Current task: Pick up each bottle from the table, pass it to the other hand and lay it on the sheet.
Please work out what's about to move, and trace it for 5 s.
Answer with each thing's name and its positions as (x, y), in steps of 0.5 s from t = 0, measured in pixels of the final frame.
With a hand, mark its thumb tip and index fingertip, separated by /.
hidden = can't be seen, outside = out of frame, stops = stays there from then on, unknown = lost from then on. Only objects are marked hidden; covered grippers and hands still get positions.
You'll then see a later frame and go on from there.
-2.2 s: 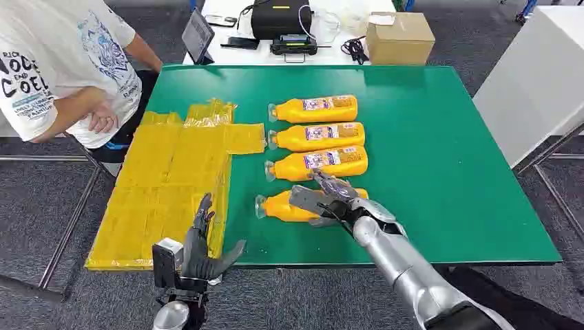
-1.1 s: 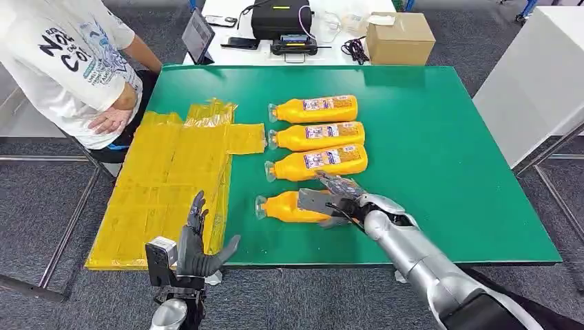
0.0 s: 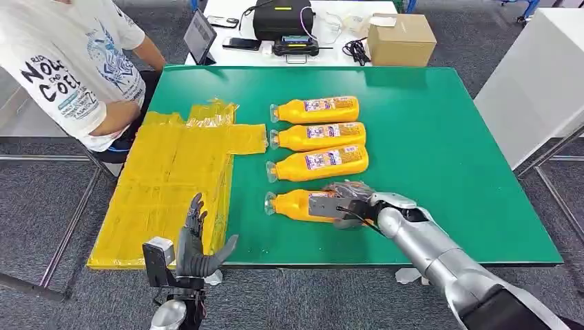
orange detergent bottle: (321, 205) (330, 209) (310, 184) (307, 168) (312, 188) (275, 222) (254, 232) (256, 229) (257, 229) (224, 245) (220, 247)
left robot hand: (236, 235)/(199, 193) (235, 234)/(198, 193) (231, 237)/(194, 197) (226, 236)/(190, 197) (226, 234)/(197, 191) (233, 238)/(215, 190) (236, 246)/(222, 197) (238, 256)/(228, 201) (238, 264)/(230, 201) (235, 261)/(224, 197) (236, 260)/(224, 198)
right robot hand: (334, 224)/(324, 188) (341, 225)/(336, 189) (318, 210)/(325, 167) (308, 201)/(330, 155) (308, 220)/(337, 178) (273, 254)/(299, 213) (253, 265)/(276, 223) (255, 264)/(280, 223) (256, 264)/(280, 223) (234, 278)/(245, 232) (232, 278)/(237, 232)

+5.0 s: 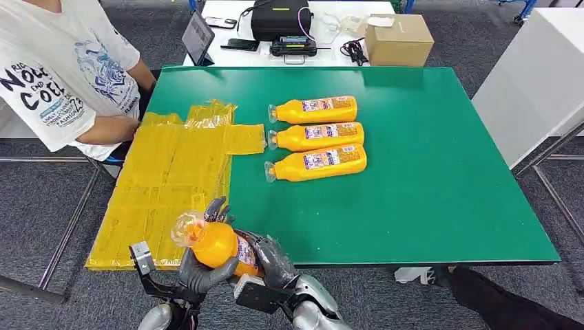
orange detergent bottle: (220, 247) (215, 249) (210, 250) (204, 241) (195, 212) (181, 181) (159, 173) (152, 182) (155, 187) (160, 191) (164, 194)
orange detergent bottle: (318, 163) (318, 163) (318, 163) (318, 163) (318, 163) (318, 163) (318, 163) (318, 163) (321, 168) (327, 180) (332, 195)
left robot hand: (236, 260)/(224, 198) (234, 261)/(230, 212) (227, 260)/(227, 224) (218, 248)/(222, 211) (209, 226)/(206, 183) (198, 202)/(192, 157) (181, 193)/(193, 157) (173, 201)/(185, 168) (176, 203)/(187, 169) (184, 204)/(193, 168) (190, 203)/(199, 168)
right robot hand: (232, 278)/(237, 232) (228, 282)/(235, 234) (223, 284)/(231, 234) (227, 276)/(244, 213) (260, 262)/(268, 189) (293, 250)/(289, 169) (296, 252)/(285, 165) (289, 255)/(273, 167) (280, 258)/(263, 171) (274, 260)/(254, 179) (273, 256)/(254, 183)
person's right hand: outside outside outside outside outside outside outside outside (137, 81)/(152, 88) (253, 148)/(266, 159) (267, 120)/(282, 134)

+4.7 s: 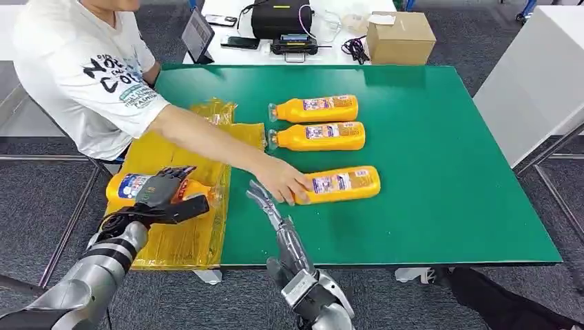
orange detergent bottle: (162, 192) (166, 195) (169, 198) (169, 198) (169, 198) (169, 198) (170, 186) (172, 155) (173, 125) (174, 113) (174, 113)
orange detergent bottle: (329, 185) (333, 202) (337, 216) (337, 216) (337, 216) (337, 216) (340, 217) (348, 220) (356, 222) stops
left robot hand: (187, 204)/(195, 168) (193, 202)/(201, 168) (196, 198)/(205, 168) (190, 189)/(201, 164) (162, 165)/(102, 129) (154, 162)/(60, 120) (175, 183)/(99, 141) (196, 193)/(129, 146) (216, 203)/(159, 152) (232, 210)/(183, 156) (241, 213)/(195, 159)
right robot hand: (271, 261)/(251, 182) (275, 253)/(256, 184) (278, 246)/(260, 185) (276, 246)/(259, 186) (275, 241)/(287, 179) (299, 240)/(323, 180) (342, 242)/(356, 189) (355, 241)/(366, 190) (367, 239)/(377, 190) (383, 249)/(386, 198) (392, 256)/(392, 205)
person's right hand: (299, 175)/(312, 188) (246, 84)/(262, 99) (203, 11)/(222, 27) outside outside outside (125, 116)/(141, 124) (130, 110)/(143, 116) (135, 104)/(144, 107) (131, 106)/(138, 112) (108, 71)/(115, 78)

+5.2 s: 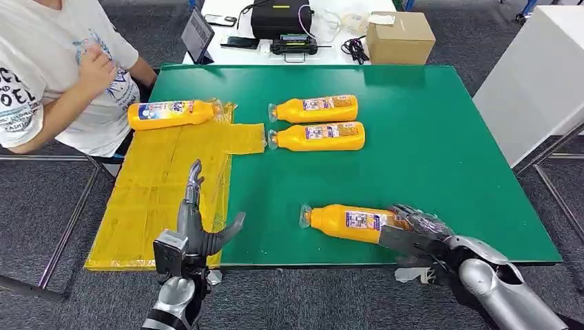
orange detergent bottle: (360, 224) (360, 222) (357, 224) (353, 224) (345, 224) (347, 209) (361, 183) (330, 194) (248, 223) (237, 228) (229, 231)
orange detergent bottle: (318, 137) (318, 137) (318, 137) (318, 137) (318, 137) (318, 137) (318, 137) (326, 158) (346, 211) stops
orange detergent bottle: (315, 109) (315, 109) (315, 109) (315, 109) (315, 109) (315, 109) (315, 109) (315, 109) (315, 109) (315, 109) (321, 126)
left robot hand: (244, 213)/(199, 160) (246, 214)/(203, 163) (249, 217)/(207, 165) (250, 219)/(210, 166) (251, 220)/(211, 167) (245, 221)/(203, 170) (231, 222)/(190, 172) (236, 227)/(207, 174) (262, 242)/(245, 180) (261, 244)/(241, 185) (255, 244)/(238, 194)
right robot hand: (392, 256)/(394, 206) (392, 255)/(395, 203) (387, 254)/(393, 207) (380, 252)/(391, 214) (371, 251)/(384, 216) (364, 243)/(386, 208) (364, 231)/(402, 194) (334, 243)/(372, 207) (265, 269)/(293, 226) (256, 273)/(275, 225) (250, 275)/(265, 226)
person's right hand: (95, 46)/(102, 53) (124, 91)/(132, 97) (125, 90)/(134, 95) (126, 89)/(134, 94) (126, 88)/(134, 94) (137, 69)/(145, 75) (204, 77)/(215, 83) (285, 147)/(297, 157) (294, 194)/(306, 209) (299, 171)/(310, 179) (298, 158)/(310, 162)

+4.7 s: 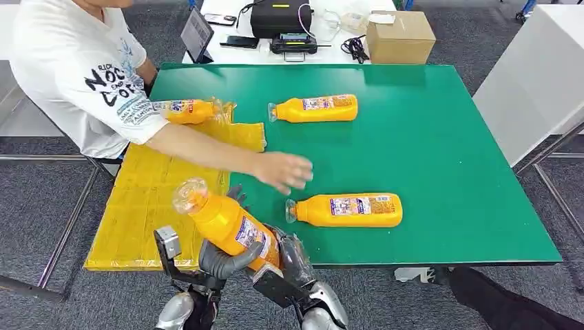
orange detergent bottle: (233, 230) (227, 232) (221, 233) (188, 205) (161, 179) (155, 174) (154, 195) (155, 197) (155, 197) (164, 196) (173, 196)
orange detergent bottle: (315, 109) (325, 138) (335, 166) stops
left robot hand: (260, 244)/(240, 187) (251, 244)/(236, 198) (243, 244)/(233, 210) (218, 212)/(195, 184) (189, 187)/(163, 160) (152, 196)/(160, 151) (161, 210)/(169, 176) (164, 213)/(173, 179) (164, 212)/(173, 179) (181, 211)/(180, 171) (199, 206)/(190, 164)
right robot hand: (252, 274)/(268, 225) (249, 276)/(263, 226) (246, 278)/(258, 227) (267, 255)/(278, 201) (292, 234)/(303, 173) (324, 224)/(337, 143) (291, 224)/(333, 142) (277, 227)/(321, 146) (272, 229)/(315, 147) (268, 230)/(308, 150) (265, 231)/(301, 152)
person's right hand: (301, 161)/(312, 167) (296, 156)/(309, 160) (290, 151)/(307, 152) (186, 76)/(200, 81) (103, 21)/(115, 29) (104, 45)/(114, 49) (109, 46)/(119, 51) (112, 49)/(122, 53) (115, 50)/(125, 55) (118, 51)/(128, 56) (121, 52)/(131, 57)

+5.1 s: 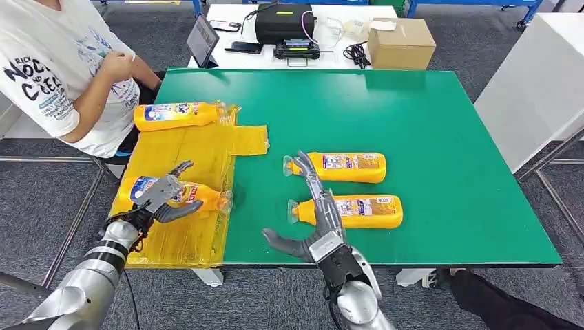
orange detergent bottle: (173, 196) (173, 198) (173, 197) (171, 188) (173, 162) (177, 132) stops
left robot hand: (202, 202)/(192, 163) (174, 187)/(187, 162) (169, 182)/(176, 161) (128, 176)/(115, 140) (127, 174)/(95, 132) (155, 177)/(107, 134) (188, 190)/(142, 146) (209, 199)/(164, 153) (215, 200)/(172, 154) (220, 201)/(179, 156) (224, 203)/(184, 158)
right robot hand: (264, 231)/(299, 152) (262, 232)/(293, 156) (261, 232)/(292, 157) (294, 223)/(320, 151) (313, 216)/(336, 151) (327, 213)/(345, 157) (358, 221)/(362, 169) (384, 223)/(379, 172) (393, 229)/(380, 179) (392, 235)/(376, 187) (382, 236)/(369, 191)
person's right hand: (121, 52)/(131, 57) (130, 103)/(141, 109) (122, 148)/(132, 158) (135, 157)/(131, 169) (136, 144)/(135, 155) (129, 118)/(139, 126) (120, 99)/(130, 105) (122, 102)/(129, 109) outside outside outside

